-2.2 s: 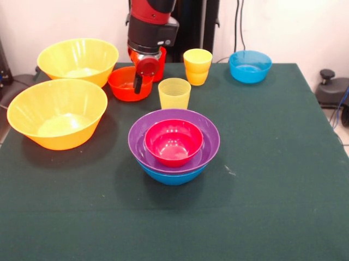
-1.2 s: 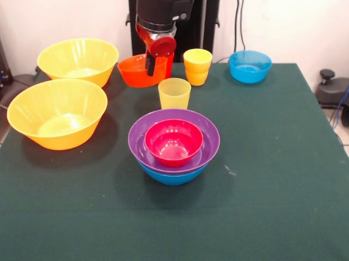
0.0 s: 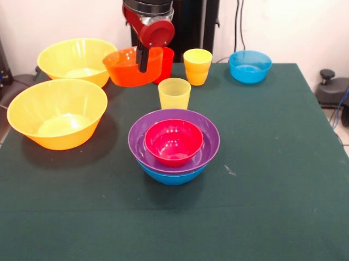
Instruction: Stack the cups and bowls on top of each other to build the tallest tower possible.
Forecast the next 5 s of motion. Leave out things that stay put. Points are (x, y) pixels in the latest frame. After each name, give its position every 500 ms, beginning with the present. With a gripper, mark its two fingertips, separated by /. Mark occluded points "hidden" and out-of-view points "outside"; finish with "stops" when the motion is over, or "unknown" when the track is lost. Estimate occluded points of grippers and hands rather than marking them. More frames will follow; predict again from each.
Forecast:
orange bowl: (133, 66) (132, 76) (140, 97) (148, 104) (156, 116) (163, 127) (163, 130) (159, 133) stops
pink bowl: (173, 142) (173, 142) (173, 142) (170, 141) (163, 142) (161, 146) stops
gripper: (139, 70)/(139, 70) (139, 79)/(139, 79) (151, 104)/(151, 104) (163, 116)/(163, 116) (172, 133)/(172, 133) (181, 136)/(181, 136) (179, 139)/(179, 139) (174, 144)/(174, 144) (175, 148)/(175, 148) stops

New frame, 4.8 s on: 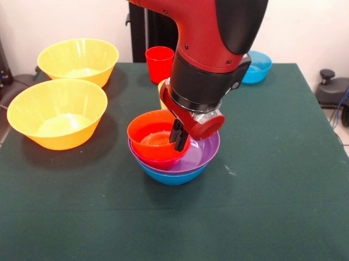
orange bowl: (159, 135) (161, 136) (169, 136) (182, 135) (180, 135) (170, 133) (160, 130) (161, 130) (164, 132) stops
pink bowl: (160, 147) (162, 147) (169, 147) (179, 146) (178, 146) (170, 145) (163, 142) (163, 143) stops
gripper: (174, 147)/(174, 147) (181, 150)/(181, 150) (195, 150)/(195, 150) (208, 150)/(208, 150) (205, 148)/(205, 148) (185, 144)/(185, 144) (175, 145)/(175, 145) (176, 145)/(176, 145) (182, 153)/(172, 137) (186, 144)/(175, 127) (191, 127)/(179, 110)

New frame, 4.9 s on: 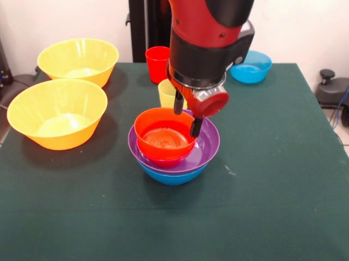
gripper: (190, 133)/(178, 116) (184, 110)/(171, 93) (90, 77)/(79, 60) (35, 95)/(25, 79) (52, 128)/(41, 113) (61, 136)/(50, 120) (59, 132)/(47, 117) (77, 127)/(66, 113) (87, 123)/(77, 110) (79, 129)/(69, 117) (84, 129)/(74, 118)

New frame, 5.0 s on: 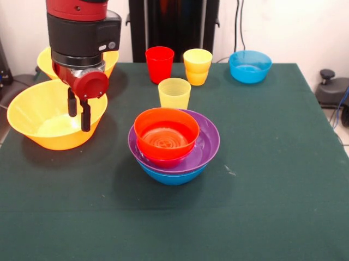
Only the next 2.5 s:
gripper: (84, 129)/(74, 118) (87, 134)/(77, 124) (90, 138)/(79, 128) (96, 132)/(87, 124) (93, 126)/(93, 126) (89, 117)/(89, 117)

